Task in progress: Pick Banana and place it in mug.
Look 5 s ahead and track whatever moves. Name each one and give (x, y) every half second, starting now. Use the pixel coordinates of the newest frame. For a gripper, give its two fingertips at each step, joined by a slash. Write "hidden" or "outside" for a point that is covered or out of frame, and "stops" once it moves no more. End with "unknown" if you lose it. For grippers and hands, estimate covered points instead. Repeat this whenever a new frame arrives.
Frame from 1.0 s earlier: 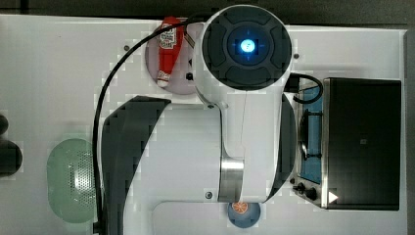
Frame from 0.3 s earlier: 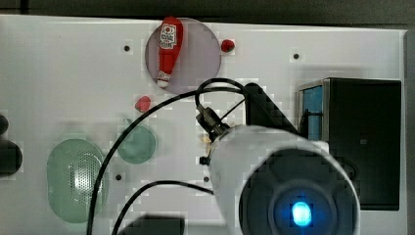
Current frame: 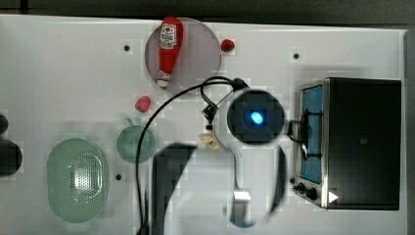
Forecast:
peeled yellow toy banana: (216, 140) hidden hidden hidden hidden hidden hidden (155, 155) (133, 161) (132, 171) (135, 202)
gripper: (242, 148)/(216, 121) (233, 158)/(208, 145) (232, 140)/(206, 137) (231, 141)/(211, 138) (222, 139)/(210, 138) (229, 131)/(215, 130) (205, 136)/(188, 133) (150, 156)/(134, 152) (127, 164)/(114, 158) (140, 171)/(116, 161) (145, 160)/(120, 146)

